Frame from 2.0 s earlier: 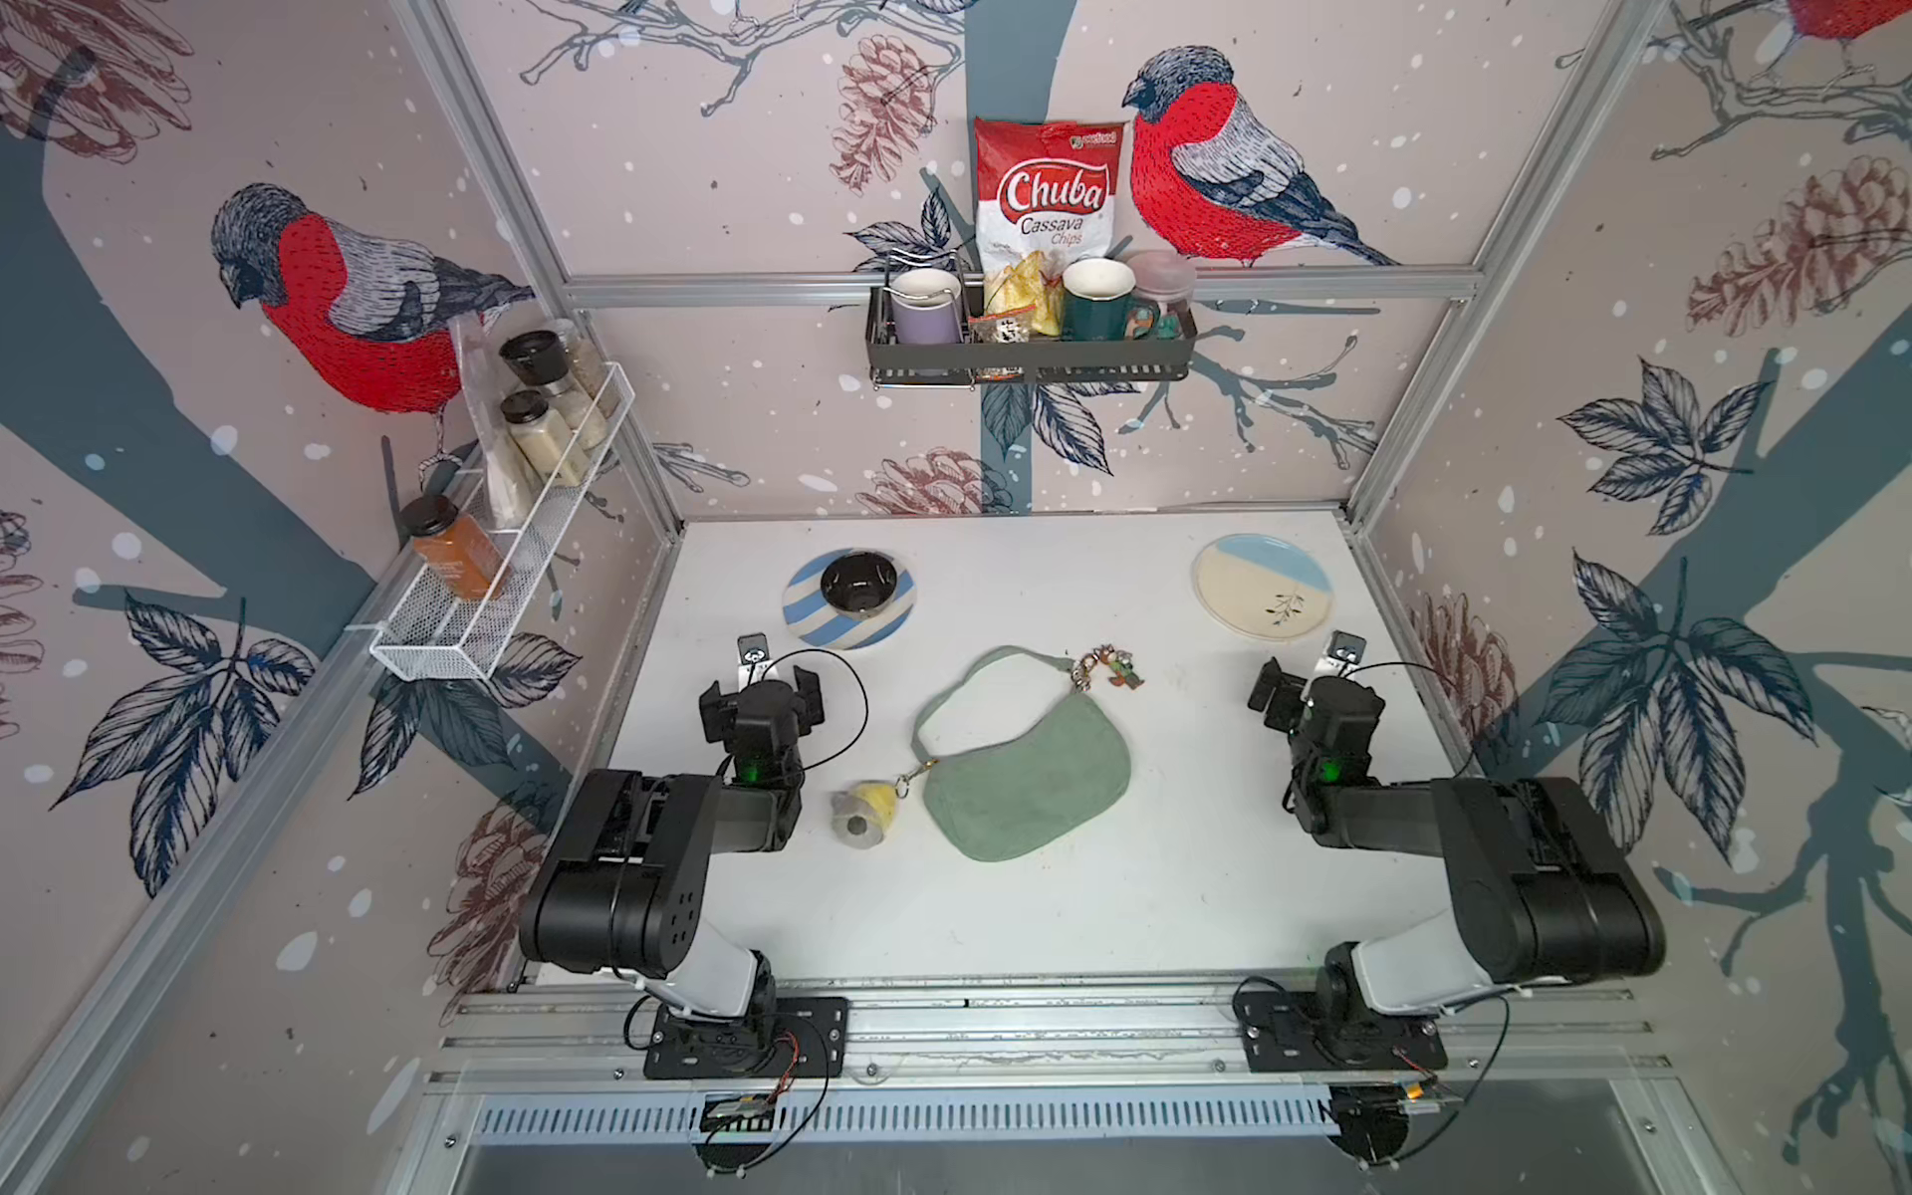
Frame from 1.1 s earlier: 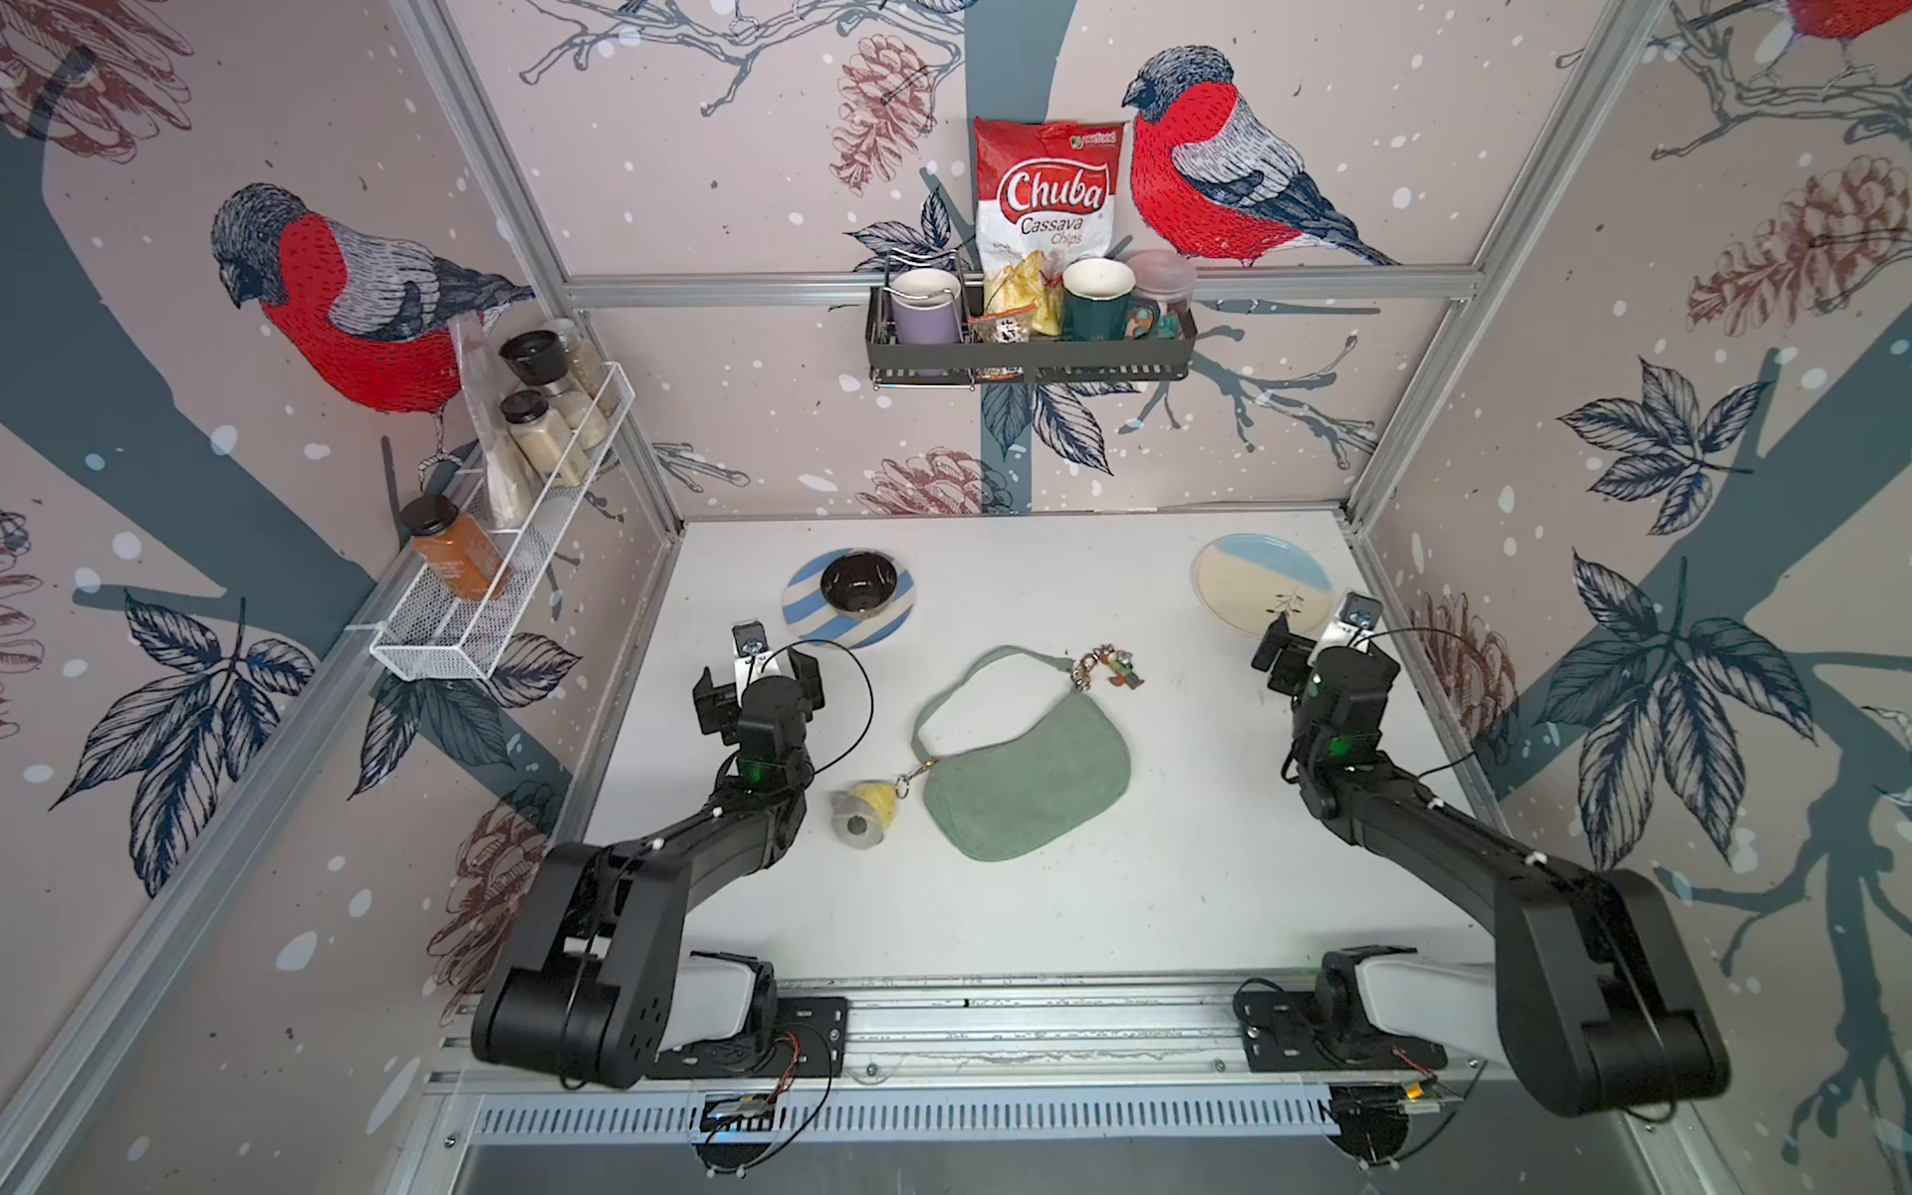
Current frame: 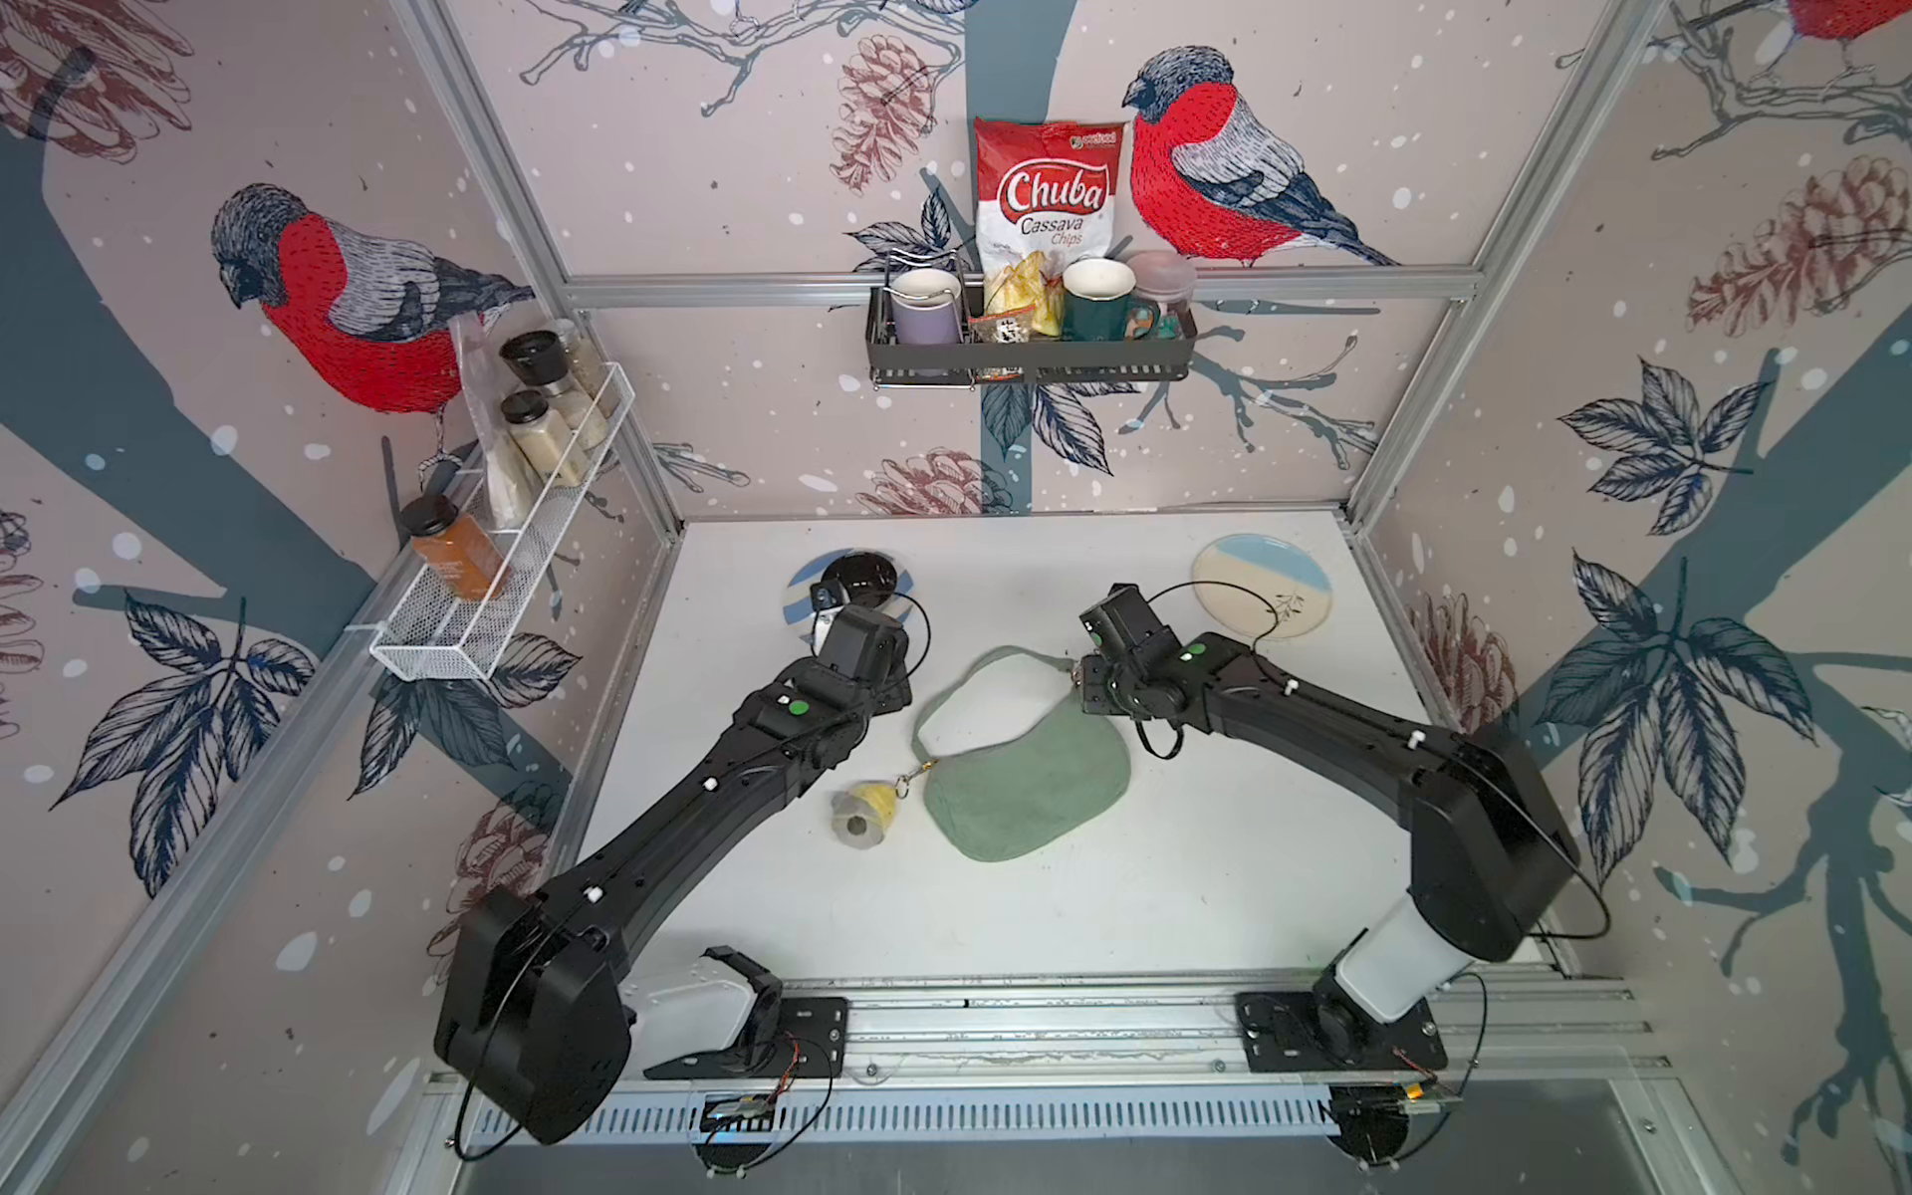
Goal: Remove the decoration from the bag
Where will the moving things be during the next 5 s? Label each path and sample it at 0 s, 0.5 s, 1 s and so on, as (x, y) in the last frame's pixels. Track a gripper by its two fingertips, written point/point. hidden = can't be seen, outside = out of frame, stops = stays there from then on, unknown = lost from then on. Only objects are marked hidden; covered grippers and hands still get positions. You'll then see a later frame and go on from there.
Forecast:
robot's left gripper: (828, 674)/(888, 661) (986, 658)/(1026, 653) (1041, 685)/(1076, 679) (1065, 673)/(1085, 667) (1073, 657)/(1075, 657) (1083, 628)/(1085, 627) (1112, 620)/(1113, 620) (1109, 624)/(1110, 624) (1099, 646)/(1100, 646) stops
robot's right gripper: (1091, 684)/(1115, 684) (1096, 713)/(1131, 721) (1094, 727)/(1118, 736) (1089, 730)/(1107, 736) (1106, 737)/(1125, 747) (1128, 684)/(1145, 693) (1149, 652)/(1166, 647) (1122, 678)/(1139, 666) (1093, 694)/(1109, 674) (1088, 687)/(1099, 672) (1108, 679)/(1109, 677)

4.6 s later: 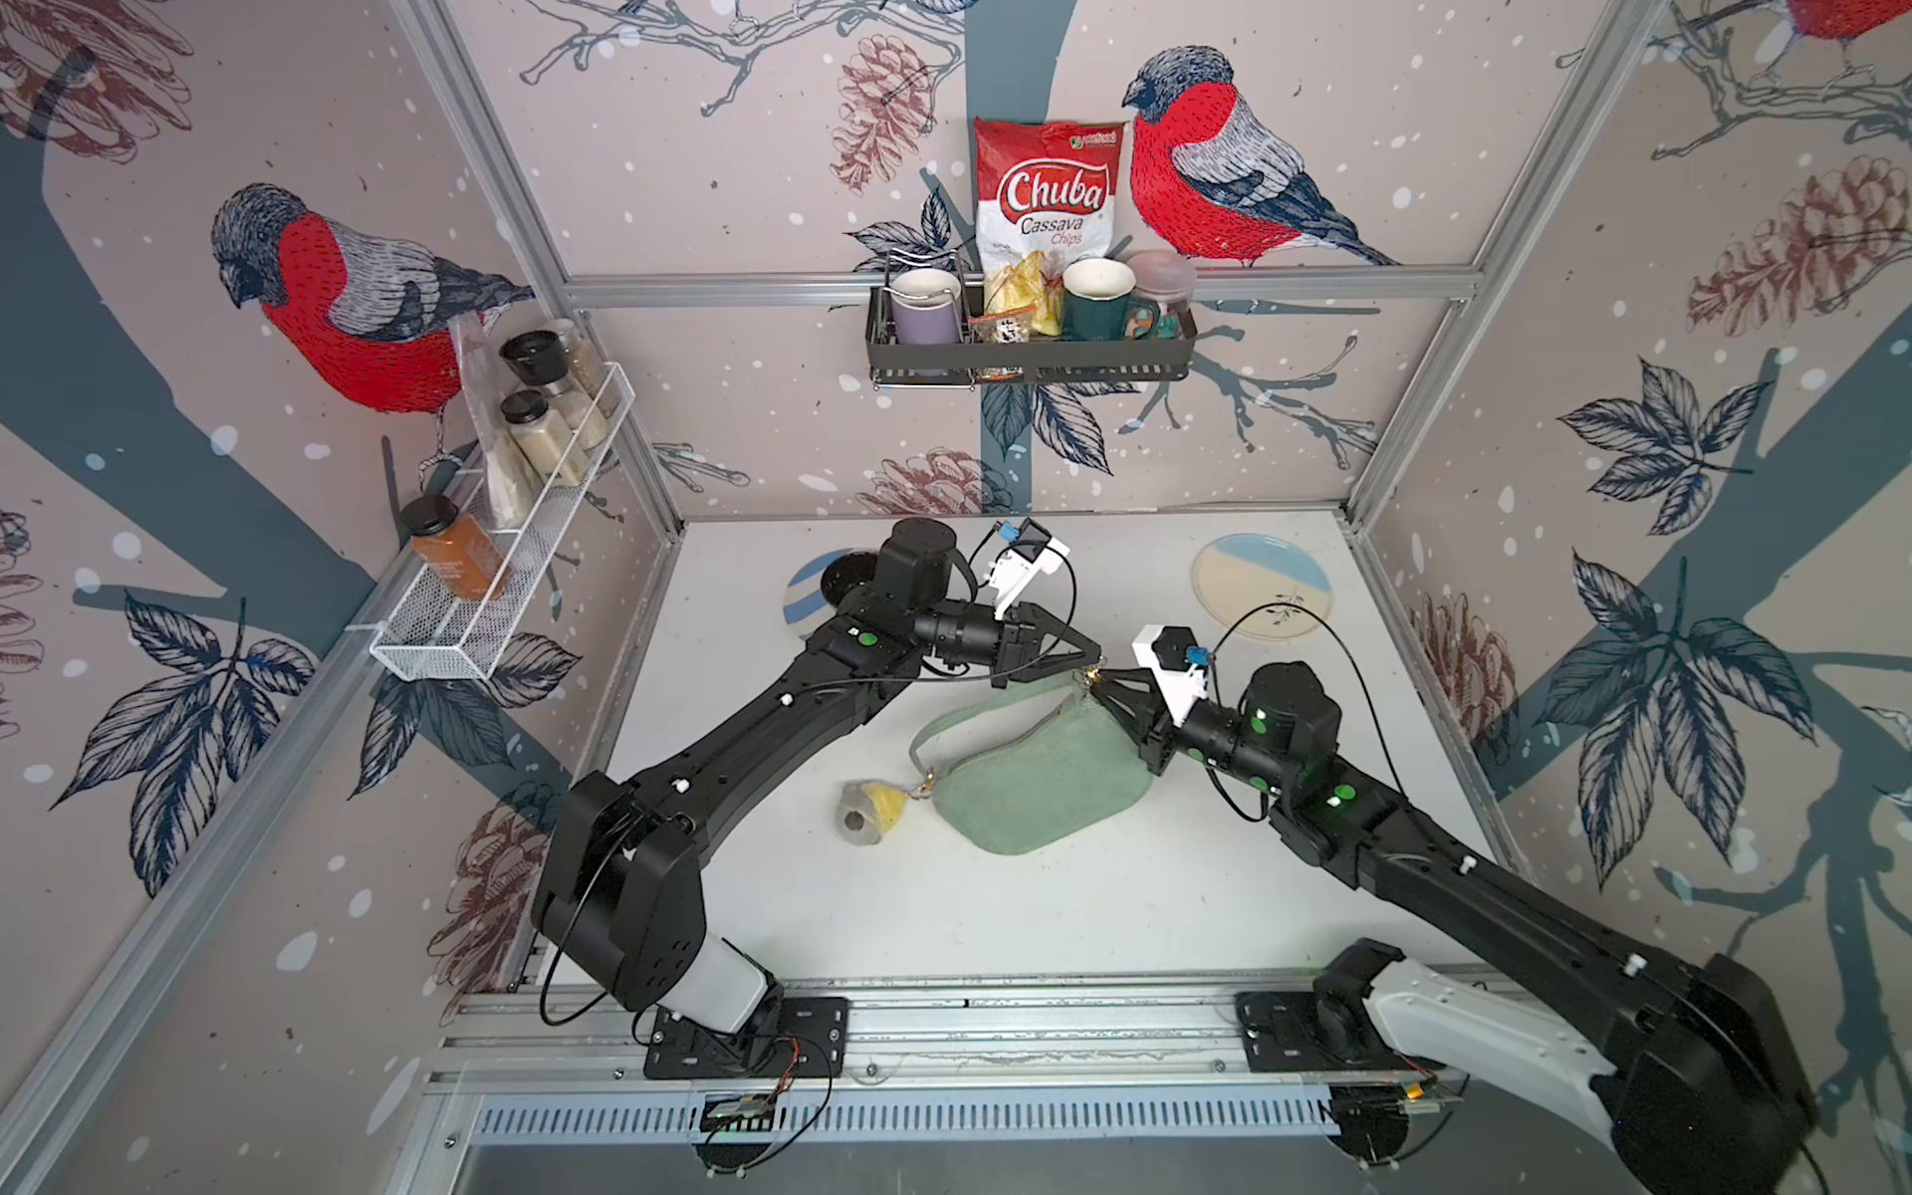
green shoulder bag: (1040, 762) (1049, 769) (1059, 775) (1057, 776) (1055, 774) (1061, 772) (1067, 771) (1068, 771) (1068, 769) (1061, 772) (1051, 807)
colourful keychain charm: (1108, 687) (1122, 686) (1135, 684) (1141, 674) (1149, 658) (1150, 654) (1149, 655) (1150, 657) (1138, 675) (1106, 720) (1094, 765)
robot's left gripper: (1098, 653)/(1098, 654) (1092, 645)/(1096, 649) (1085, 642)/(1103, 644) (1126, 658)/(1138, 659) (1136, 644)/(1140, 646) (1128, 646)/(1137, 653) (1127, 635)/(1143, 652) (1134, 638)/(1138, 642) (1116, 643)/(1127, 653) (1001, 637)/(1015, 636) (988, 652)/(1005, 650)
robot's right gripper: (1090, 685)/(1097, 676) (1116, 676)/(1117, 674) (1141, 652)/(1142, 650) (1149, 626)/(1151, 624) (1154, 620)/(1156, 618) (1160, 622)/(1162, 620) (1157, 623)/(1159, 621) (1159, 622)/(1161, 620) (1161, 624)/(1163, 622) (1098, 732)/(1099, 730) (1044, 832)/(1062, 804)

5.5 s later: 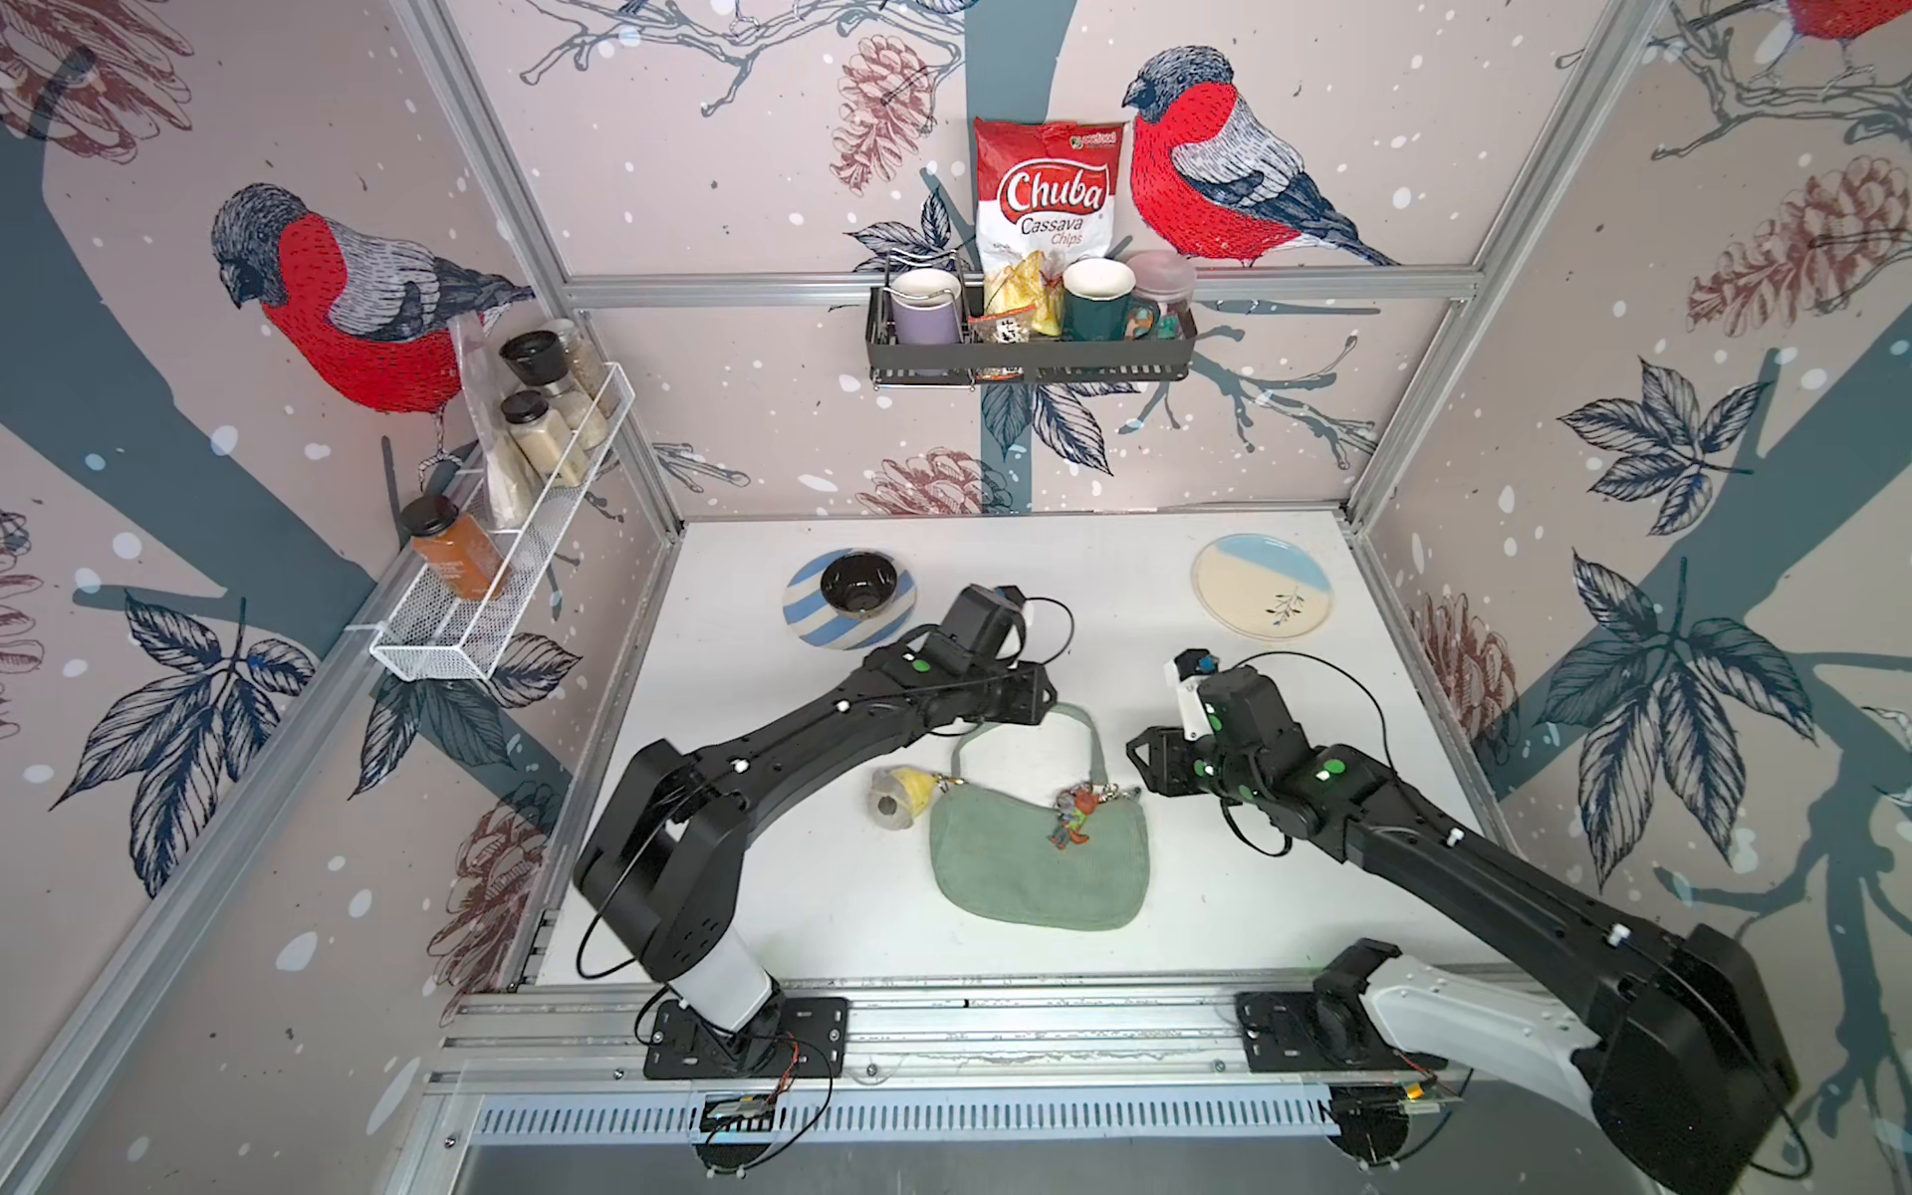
green shoulder bag: (1040, 842) (1040, 842) (1040, 842) (1042, 820) (1045, 774) (1040, 775) (1035, 776) (1030, 791) (1027, 809) (1023, 827) (1023, 831)
colourful keychain charm: (1081, 810) (1081, 810) (1080, 808) (1076, 780) (1067, 726) (1056, 724) (1045, 723) (1033, 744) (1021, 770) (1009, 795) (1008, 801)
robot's left gripper: (1029, 695)/(1055, 697) (1092, 741)/(1125, 748) (1085, 748)/(1112, 754) (1107, 654)/(1108, 654) (1102, 628)/(1104, 628) (1095, 630)/(1096, 630) (1070, 623)/(1072, 623) (1004, 631)/(1014, 631) (984, 668)/(1016, 674) (1022, 721)/(1048, 740) (1044, 732)/(1058, 744)
robot's right gripper: (1128, 750)/(1162, 748) (1178, 773)/(1215, 789) (1175, 776)/(1212, 793) (1172, 768)/(1201, 781) (1142, 733)/(1169, 725) (1085, 709)/(1128, 688) (1068, 687)/(1079, 678) (1061, 695)/(1063, 692) (1060, 735)/(1061, 732) stops

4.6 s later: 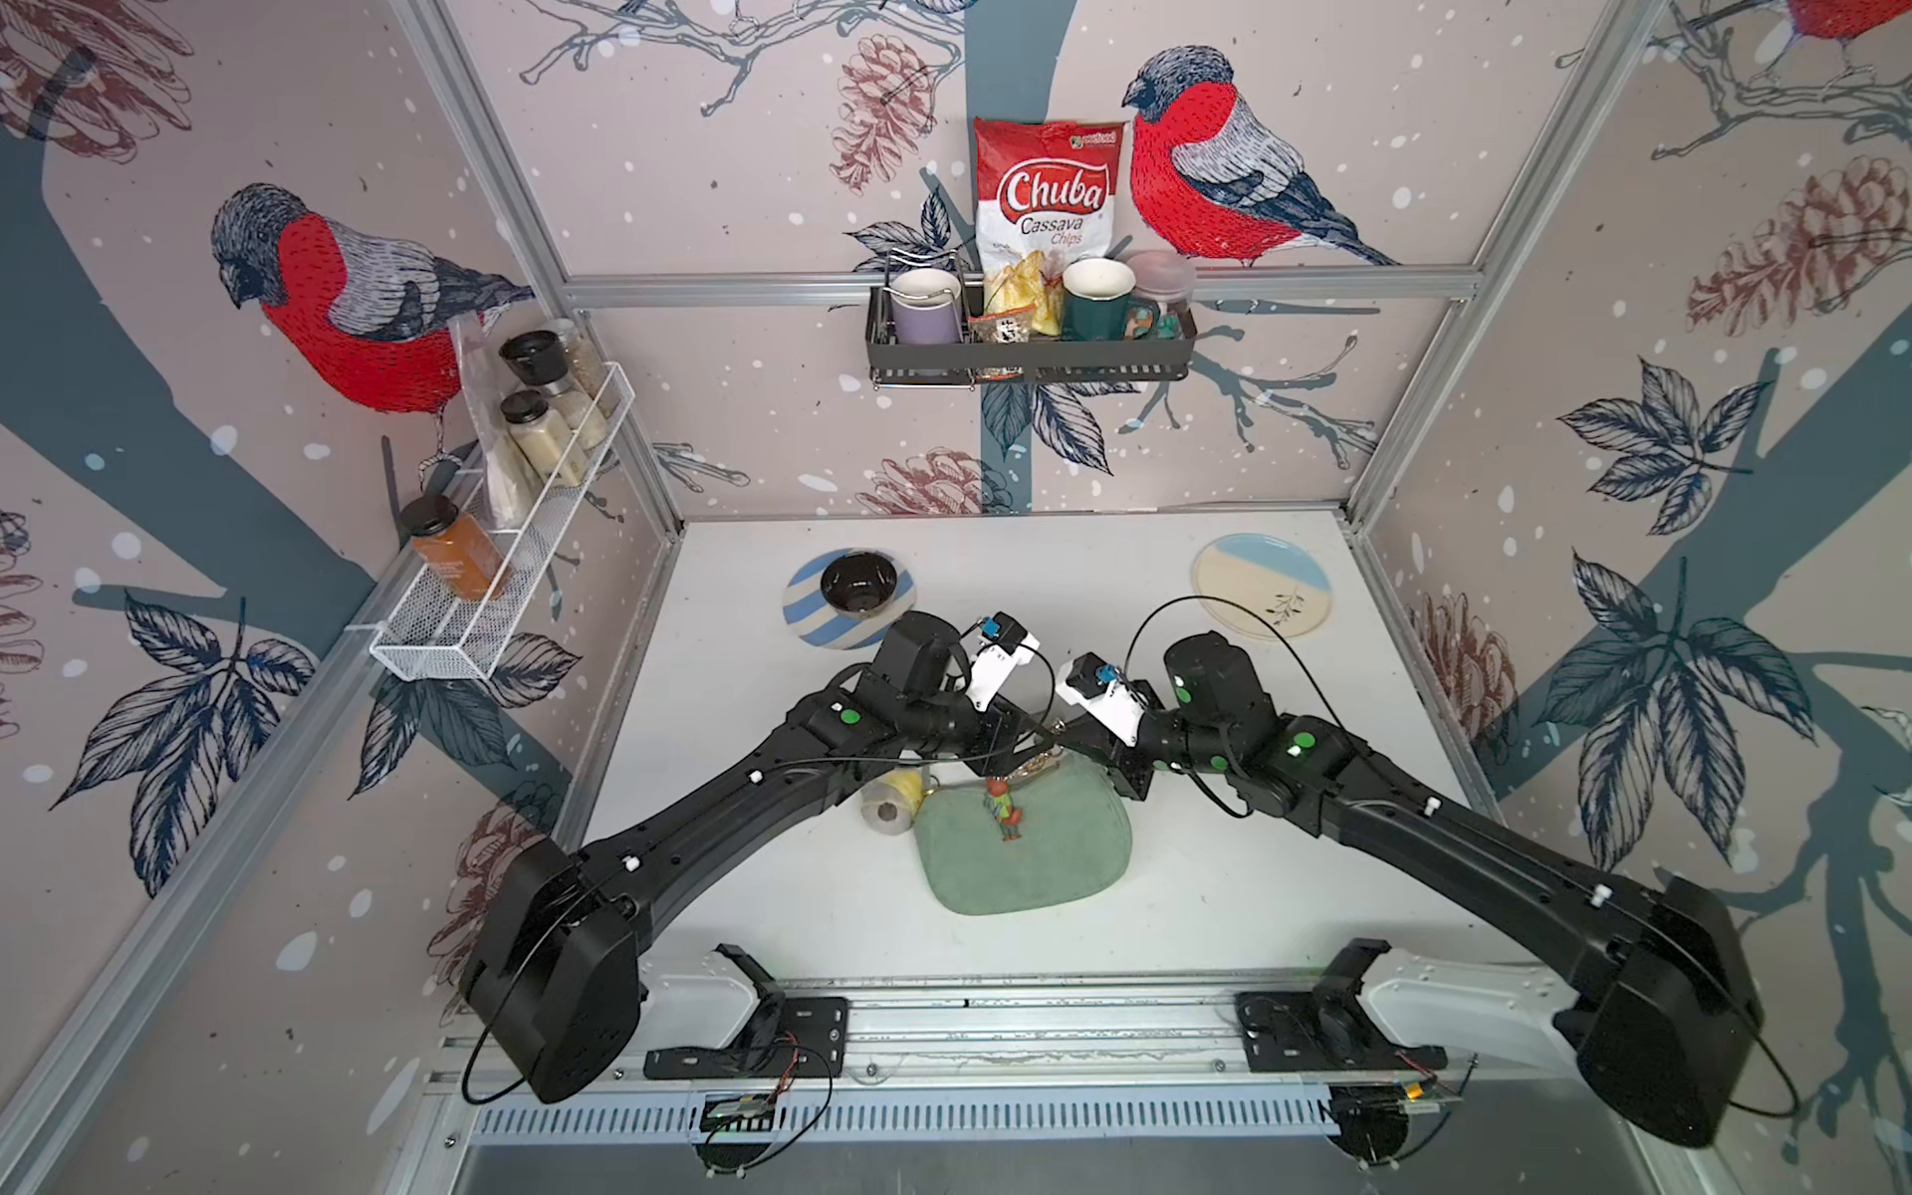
colourful keychain charm: (1007, 801) (1008, 801) (1010, 801) (1010, 793) (1008, 780) (1009, 772) stops
robot's left gripper: (1029, 723)/(1053, 741) (1047, 735)/(1060, 745) (1044, 735)/(1060, 749) (1046, 733)/(1048, 735) (1024, 720)/(1025, 720) (1023, 708)/(1024, 706) (1013, 698)/(1014, 696) (1013, 686)/(1014, 684) stops
robot's right gripper: (1059, 738)/(1060, 735) (1063, 737)/(1064, 734) (1063, 738)/(1064, 735) (1066, 733)/(1067, 730) (1061, 712)/(1083, 693) (1060, 730)/(1087, 727) (1010, 718)/(1037, 717) (1017, 725)/(1034, 725) (1047, 717)/(1050, 717) (1016, 719)/(1050, 716) (1005, 733)/(1044, 722)

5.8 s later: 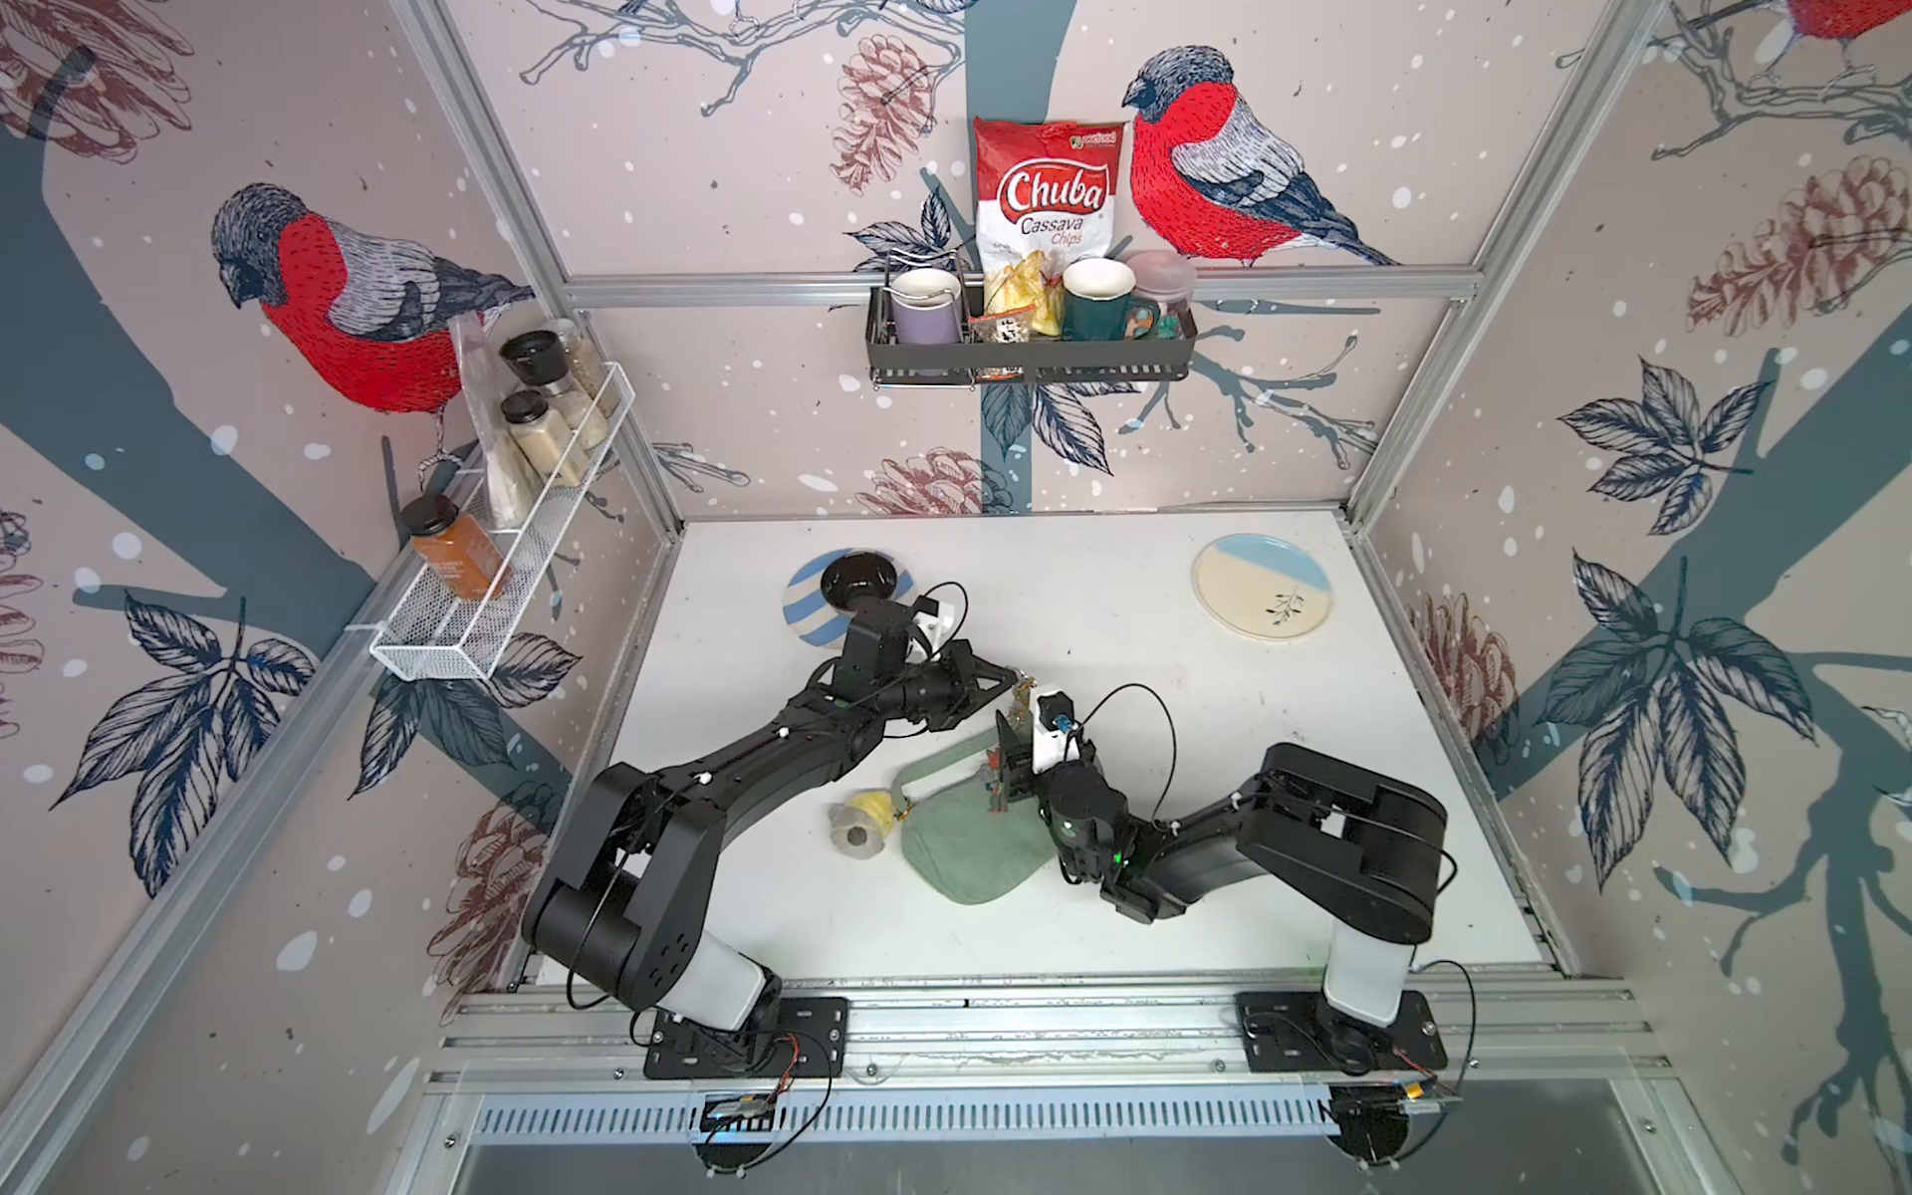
robot's right gripper: (998, 714)/(1037, 704) (1011, 709)/(1032, 704) (1008, 708)/(1037, 700) (1004, 703)/(1034, 694) (1013, 700)/(1023, 697) (1012, 696)/(1017, 694) (1014, 704)/(1019, 702) (1010, 723)/(1013, 720) (1023, 736)/(1026, 732) stops

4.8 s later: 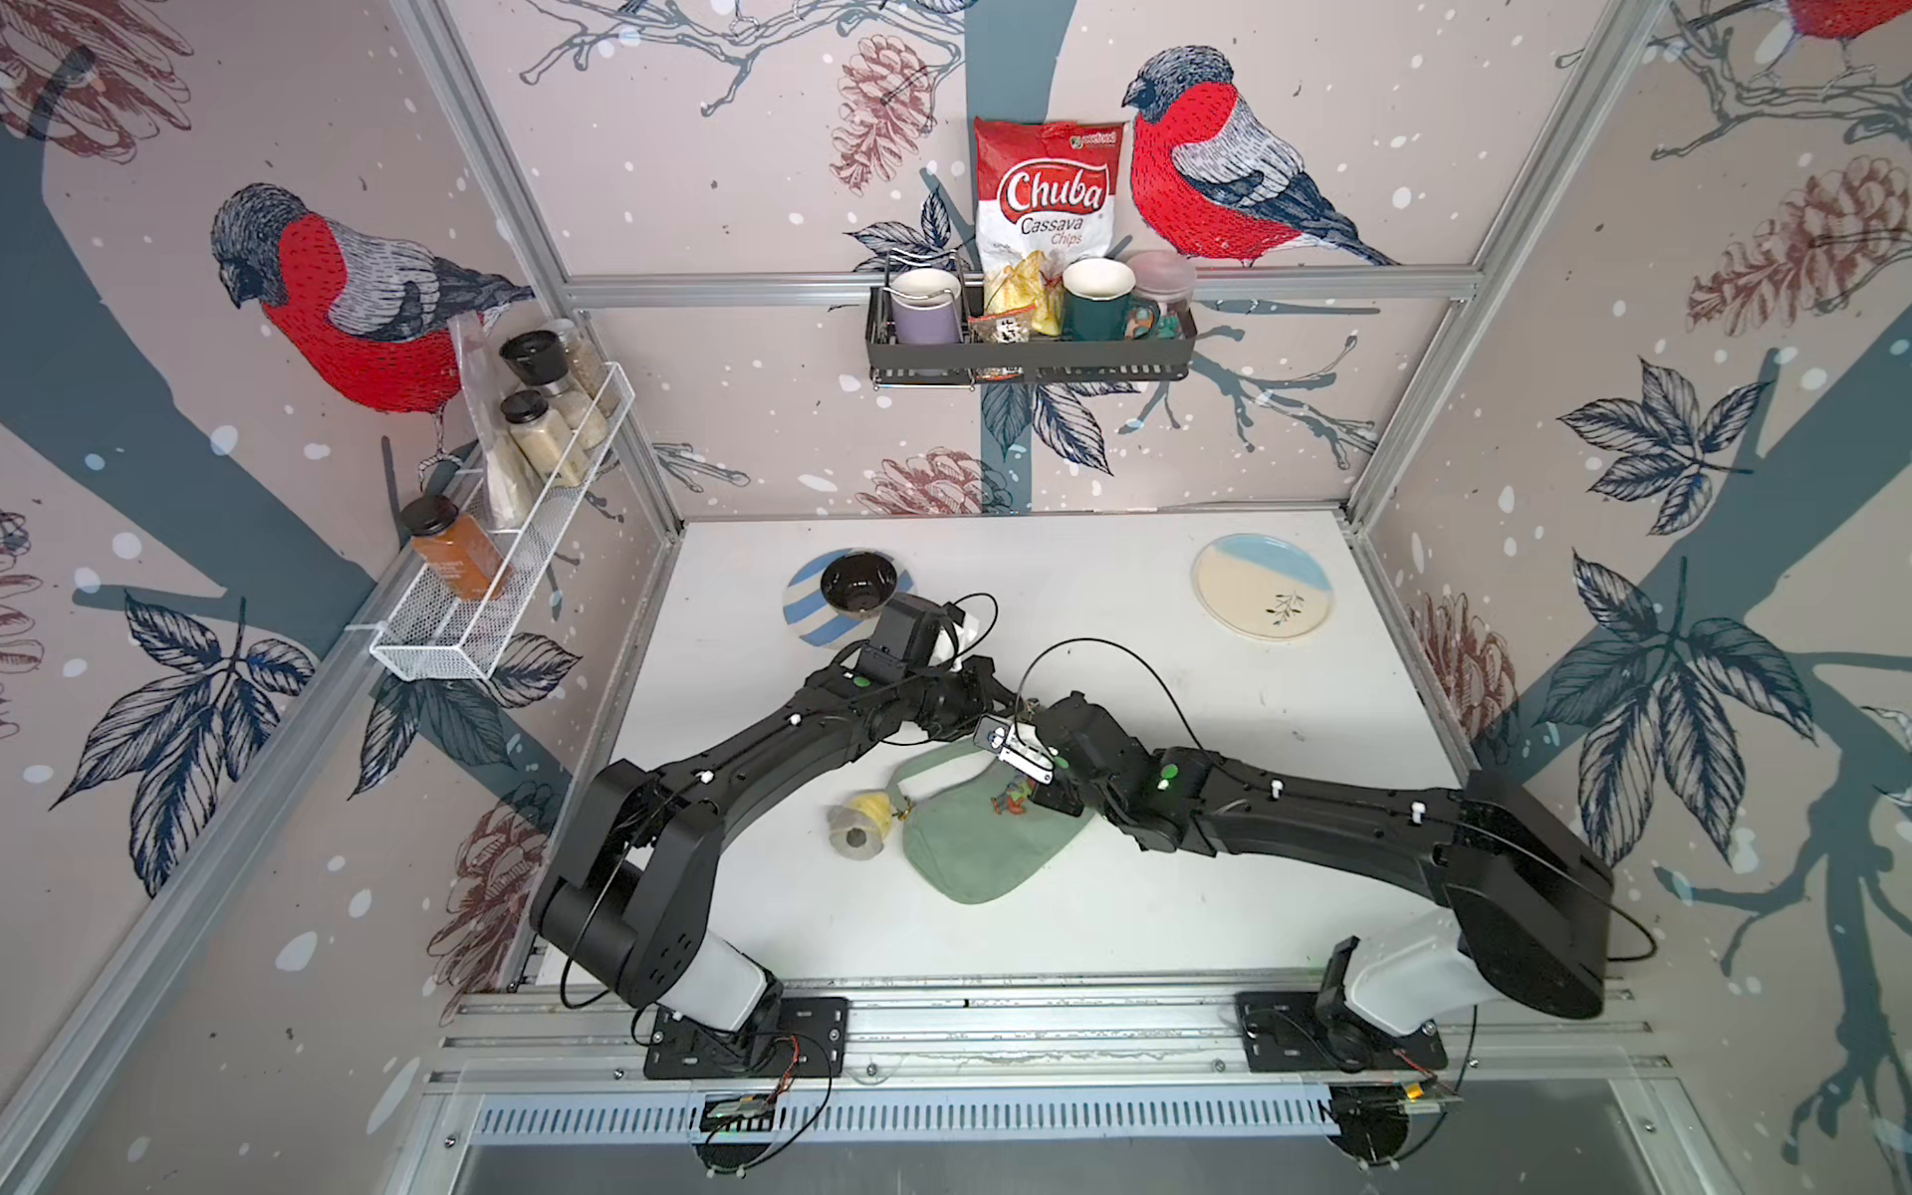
colourful keychain charm: (1013, 786) (1009, 786) (1005, 786) (1006, 786) (1009, 786) (1010, 779) (1084, 753) (1164, 736) (1187, 765) stops
robot's left gripper: (1022, 707)/(1023, 706) (1018, 685)/(1019, 684) (1022, 702)/(1023, 701) (1039, 707)/(1041, 706) (1045, 694)/(1046, 693) (1038, 686)/(1039, 685) (1029, 681)/(1031, 680) (1058, 697)/(1059, 696) (1081, 718)/(1082, 717) stops
robot's right gripper: (1027, 745)/(1028, 741) (1027, 724)/(1028, 719) (1024, 735)/(1024, 731) (1013, 743)/(1012, 738) (1015, 742)/(1016, 738) (1011, 738)/(1013, 733) (1100, 689)/(1103, 686) (1193, 688)/(1197, 689) (1166, 741)/(1170, 743) (1152, 744)/(1174, 752) (1154, 729)/(1187, 739)

